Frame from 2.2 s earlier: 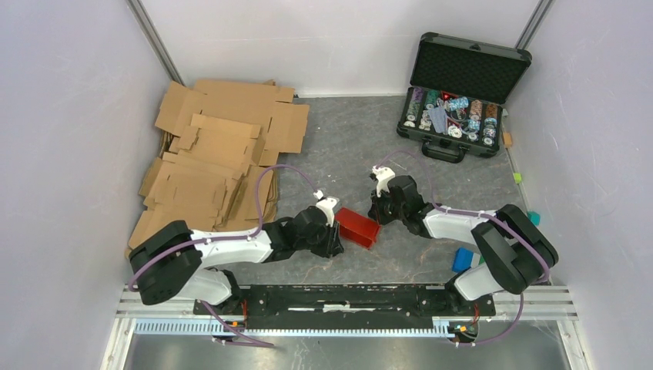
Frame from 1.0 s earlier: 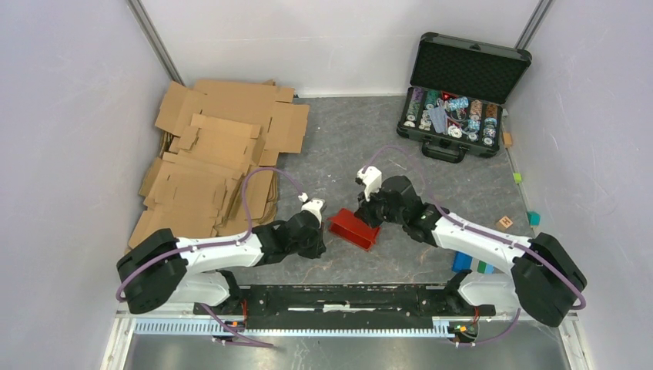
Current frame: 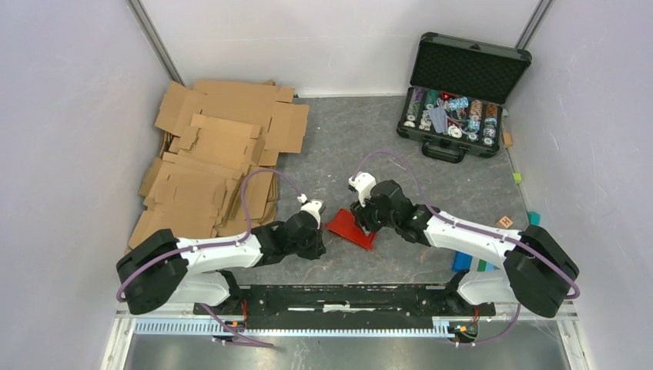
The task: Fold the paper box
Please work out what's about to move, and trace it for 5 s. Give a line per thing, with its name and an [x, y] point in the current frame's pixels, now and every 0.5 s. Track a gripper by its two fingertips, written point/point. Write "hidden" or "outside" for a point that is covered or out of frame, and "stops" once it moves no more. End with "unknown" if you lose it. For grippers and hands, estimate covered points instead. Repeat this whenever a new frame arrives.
robot's left gripper: [325, 249]/[325, 249] [328, 249]/[328, 249] [333, 247]/[333, 247] [333, 245]/[333, 245] [321, 238]/[324, 238] [320, 230]/[330, 231] [333, 220]/[339, 220] [340, 220]/[340, 220] [338, 222]/[338, 222] [341, 214]/[341, 214] [342, 214]/[342, 214]
robot's right gripper: [356, 222]/[365, 213] [357, 225]/[366, 217] [356, 224]/[363, 217] [358, 221]/[363, 217] [361, 221]/[365, 219] [361, 221]/[364, 219] [363, 222]/[370, 219] [374, 222]/[386, 215] [371, 227]/[381, 221] [368, 232]/[376, 227] [358, 244]/[373, 229]

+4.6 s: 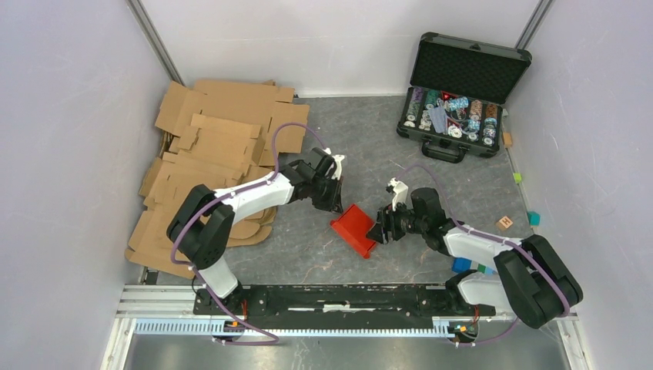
red paper box: [356, 231] [357, 233] [357, 233] [357, 233] [357, 232] [356, 226] [346, 226] [341, 239] [349, 238] [357, 237] [363, 237]
robot's left gripper: [342, 212]/[342, 212] [342, 215]/[342, 215] [340, 219]/[340, 219] [341, 218]/[341, 218] [331, 212]/[331, 212] [312, 215]/[313, 215] [323, 222]/[325, 222] [335, 220]/[336, 219] [336, 223]/[337, 223] [329, 230]/[330, 230] [328, 231]/[329, 231]
robot's right gripper: [366, 235]/[377, 227] [356, 243]/[372, 226] [355, 246]/[372, 229] [355, 246]/[373, 227] [355, 245]/[374, 226] [356, 237]/[373, 224] [345, 233]/[353, 227] [337, 244]/[347, 238] [340, 238]/[355, 228] [356, 230]/[375, 218] [372, 230]/[393, 218]

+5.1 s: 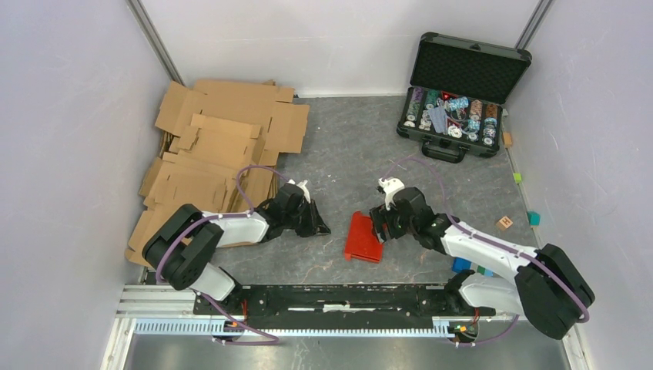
red paper box: [365, 237] [365, 238] [361, 238] [352, 229] [343, 215] [343, 213] [342, 211] [356, 199] stops
robot's left gripper: [329, 231]/[329, 231] [331, 232]/[331, 232] [331, 232]/[331, 232] [328, 234]/[329, 234] [306, 220]/[307, 219] [306, 225]/[307, 224] [317, 223]/[317, 222] [331, 218]/[331, 218] [354, 209]/[354, 209] [353, 213]/[353, 213] [349, 207]/[350, 207]
robot's right gripper: [374, 231]/[394, 220] [380, 232]/[384, 230] [377, 230]/[377, 230] [366, 220]/[366, 220] [357, 201]/[361, 201] [358, 202]/[362, 201] [358, 202]/[360, 202] [365, 205]/[366, 204] [365, 205]/[367, 205] [363, 207]/[367, 205] [366, 205]/[375, 201]

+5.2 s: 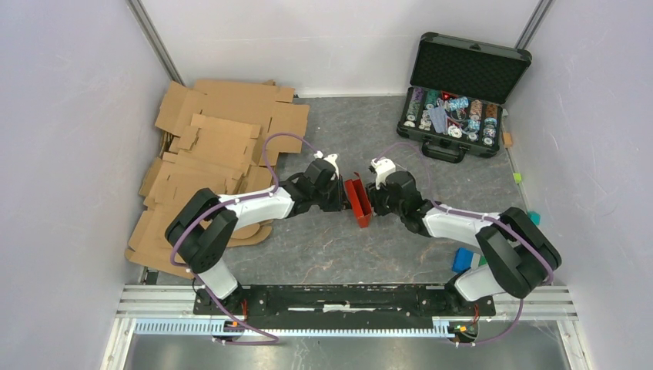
red paper box: [358, 201] [361, 202] [365, 211] [366, 214] [366, 216] [369, 217] [367, 216] [368, 212] stops
robot's right gripper: [367, 202]/[376, 197] [366, 205]/[376, 200] [363, 220]/[375, 212] [361, 225]/[376, 212] [356, 229]/[372, 212] [360, 236]/[376, 219] [355, 237]/[370, 221] [361, 237]/[377, 220] [358, 234]/[373, 216] [354, 236]/[368, 218] [353, 231]/[368, 214]

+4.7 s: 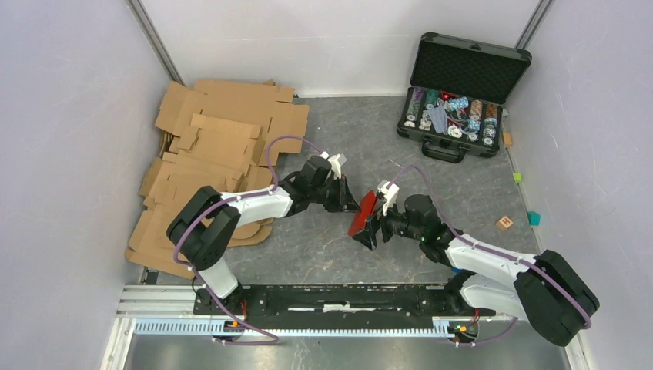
robot's left gripper: [359, 210]/[360, 210] [359, 210]/[359, 210] [359, 211]/[360, 210] [361, 211]/[363, 211] [363, 212]/[364, 212] [352, 209]/[354, 209] [325, 196]/[334, 199] [334, 195]/[342, 199] [334, 200]/[340, 204] [339, 205]/[339, 205] [339, 206]/[339, 206]
robot's right gripper: [353, 236]/[367, 218] [353, 227]/[369, 211] [355, 221]/[372, 206] [357, 216]/[373, 206] [365, 218]/[377, 209] [375, 219]/[381, 214] [367, 226]/[371, 222] [362, 230]/[366, 225] stops

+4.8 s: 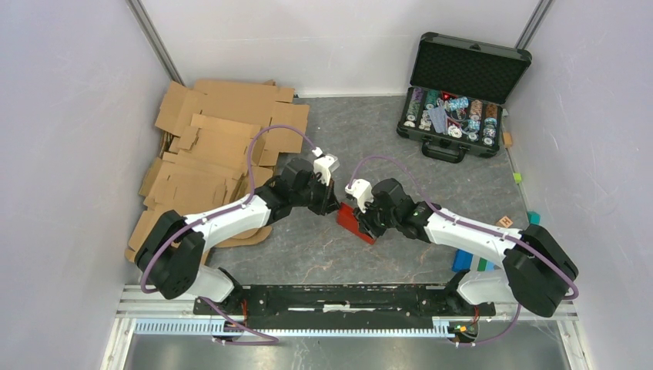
robot's left gripper: [340, 206]/[340, 206] [339, 205]/[339, 205] [339, 203]/[339, 203] [340, 203]/[340, 203] [341, 204]/[341, 204] [341, 206]/[341, 206] [338, 208]/[339, 208] [325, 208]/[335, 213] [335, 195]/[344, 198] [339, 201]/[341, 201] [337, 202]/[340, 203]
robot's right gripper: [360, 229]/[363, 224] [359, 229]/[363, 223] [356, 233]/[369, 216] [352, 225]/[367, 205] [353, 223]/[362, 210] [353, 224]/[360, 215] stops

